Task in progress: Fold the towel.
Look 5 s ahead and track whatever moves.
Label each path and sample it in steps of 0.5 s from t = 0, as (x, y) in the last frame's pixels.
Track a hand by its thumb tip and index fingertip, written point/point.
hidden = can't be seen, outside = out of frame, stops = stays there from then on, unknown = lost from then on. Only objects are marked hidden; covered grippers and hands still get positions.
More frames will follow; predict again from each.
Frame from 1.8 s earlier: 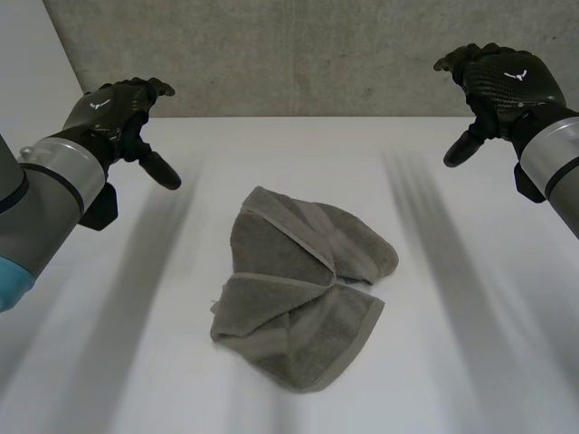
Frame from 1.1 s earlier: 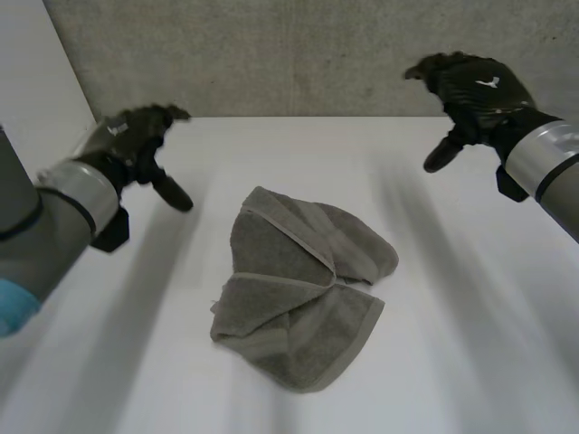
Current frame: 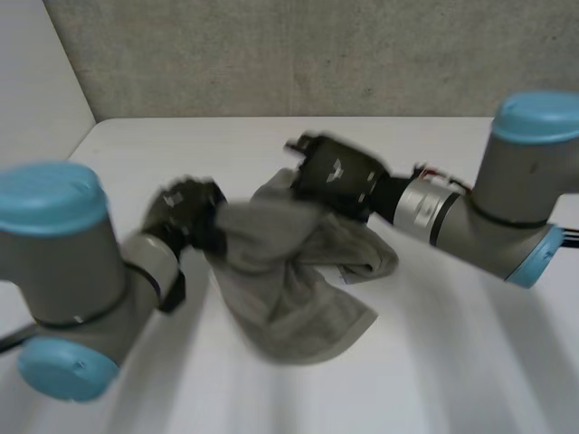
grey towel: (294, 269) (272, 252) (273, 263) (277, 272) (283, 280) (288, 286) (287, 286) (286, 284) (297, 255) (292, 115) (289, 151)
left robot hand: (220, 248)/(223, 204) (219, 230)/(230, 183) (217, 278)/(227, 214) (211, 312)/(225, 235) (199, 325)/(224, 238) (197, 339)/(231, 246) (222, 348)/(260, 270) (203, 323)/(234, 274) (188, 300)/(219, 248) (151, 135)/(171, 90) (159, 173)/(179, 129)
right robot hand: (303, 197)/(289, 146) (369, 217)/(343, 153) (371, 245)/(325, 182) (374, 260)/(312, 204) (380, 255)/(309, 218) (374, 250)/(304, 230) (333, 243)/(303, 230) (361, 241)/(343, 224) (440, 216)/(412, 189) (462, 87)/(439, 66) (439, 143)/(417, 119)

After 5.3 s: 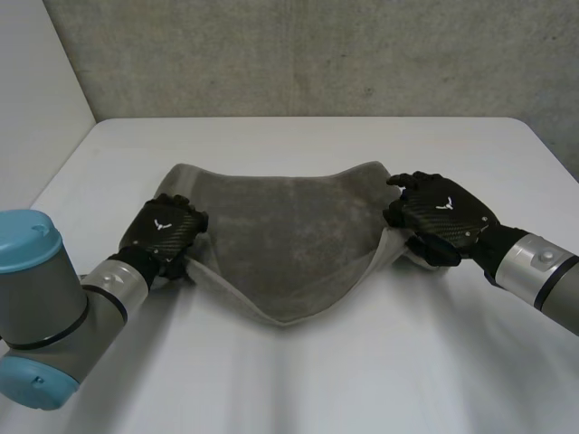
grey towel: (288, 237) (291, 254) (291, 258) (291, 259) (291, 254) (290, 252) (289, 253) (289, 253) (289, 252) (290, 252) (293, 255)
left robot hand: (181, 271)/(205, 223) (180, 303)/(205, 236) (164, 330)/(198, 262) (161, 338)/(198, 272) (154, 338)/(189, 270) (145, 345)/(179, 277) (142, 356)/(176, 289) (141, 352)/(174, 290) (142, 339)/(173, 284) (143, 323)/(171, 275) (146, 296)/(175, 257)
right robot hand: (410, 243)/(386, 215) (412, 288)/(374, 243) (415, 304)/(367, 264) (408, 306)/(370, 281) (445, 293)/(415, 272) (472, 284)/(444, 263) (471, 286)/(443, 263) (470, 286)/(443, 263) (473, 285)/(446, 262) (479, 279)/(452, 258) (497, 261)/(472, 239)

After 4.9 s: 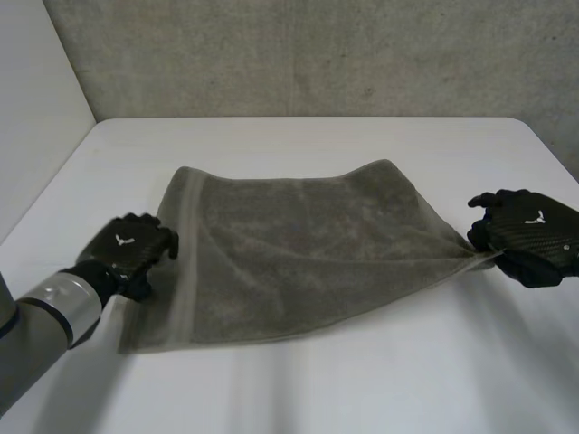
grey towel: (293, 255) (293, 256) (293, 257) (294, 257) (297, 254) (301, 252) (306, 253) (312, 255) (318, 251) (324, 248) (332, 174)
left robot hand: (145, 293)/(174, 253) (152, 314)/(179, 276) (159, 334)/(185, 300) (165, 348)/(188, 316) (164, 332)/(183, 305) (163, 316)/(178, 294) (160, 298)/(173, 278) (157, 278)/(170, 259) (163, 250)/(178, 233) (169, 222)/(185, 207) (149, 147)/(163, 128)
right robot hand: (498, 260)/(472, 238) (494, 267)/(469, 244) (490, 273)/(466, 251) (487, 278)/(464, 256) (491, 277)/(466, 255) (494, 276)/(469, 254) (504, 267)/(478, 244) (513, 250)/(487, 227) (506, 222)/(481, 200) (499, 194)/(474, 173) (540, 72)/(523, 49)

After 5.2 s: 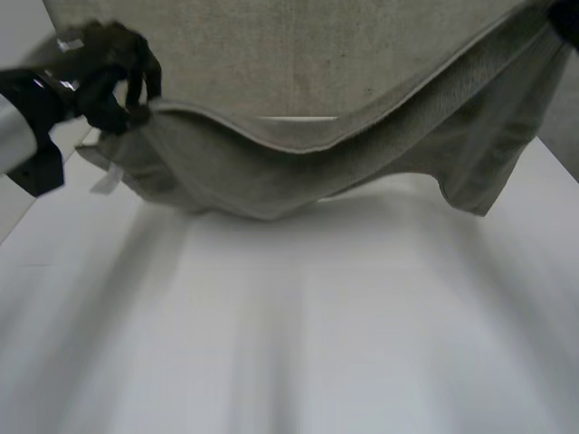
grey towel: (335, 145) (322, 177) (325, 167) (327, 157) (327, 227) (313, 231) (314, 241) (312, 241) (307, 235) stops
left robot hand: (140, 118)/(154, 96) (81, 78)/(108, 52) (102, 103)/(121, 80) (124, 128)/(134, 108) (143, 194)/(154, 180) (140, 180)/(152, 166) (143, 211)/(157, 198) (154, 215)/(168, 202) (169, 202)/(182, 187) (173, 197)/(190, 161) (169, 234)/(194, 163)
right robot hand: (556, 23)/(543, 0) (534, 29)/(516, 0) (532, 67)/(513, 41) (530, 106)/(510, 81) (529, 184)/(511, 167) (491, 184)/(470, 164) (486, 201)/(464, 178) (470, 205)/(448, 179) (448, 199)/(424, 172) (449, 201)/(422, 161) (465, 215)/(431, 153)

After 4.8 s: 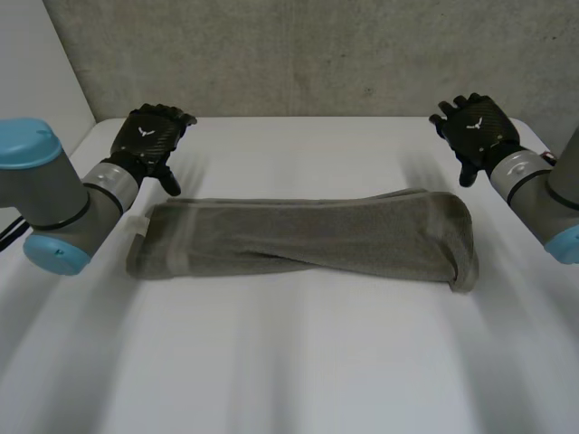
left robot hand: (175, 192)/(194, 120) (161, 297)/(194, 227) (147, 291)/(173, 223) (137, 267)/(154, 225) (128, 248)/(138, 228) (126, 252)/(136, 232) (133, 258)/(143, 236) (134, 260)/(144, 238) (134, 261)/(144, 240) (135, 263)/(145, 242) (135, 268)/(145, 247)
right robot hand: (466, 183)/(432, 119) (464, 263)/(429, 203) (477, 278)/(454, 238) (480, 239)/(457, 209) (484, 224)/(456, 196) (489, 290)/(447, 236) (485, 287)/(474, 242) (479, 281)/(468, 242) (472, 275)/(462, 243) (469, 270)/(460, 243) (483, 266)/(471, 241)

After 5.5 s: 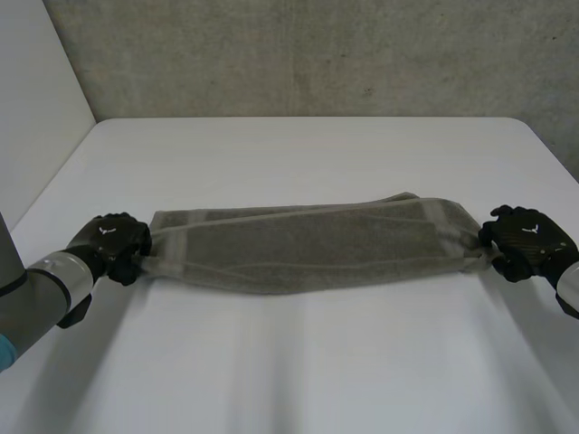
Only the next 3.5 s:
grey towel: (312, 246) (324, 247) (321, 261) (317, 275) (317, 278) (328, 278) (387, 281) (335, 286)
left robot hand: (136, 273)/(146, 252) (127, 274)/(138, 252) (130, 301)/(147, 251) (132, 328)/(156, 251) (122, 308)/(147, 223) (122, 295)/(140, 214) (121, 297)/(139, 216) (129, 297)/(149, 215)
right robot hand: (496, 263)/(482, 239) (514, 260)/(497, 239) (523, 281)/(497, 242) (533, 302)/(498, 245) (532, 297)/(512, 256) (546, 272)/(533, 250) (577, 185)/(566, 158) (226, 287)/(206, 271)

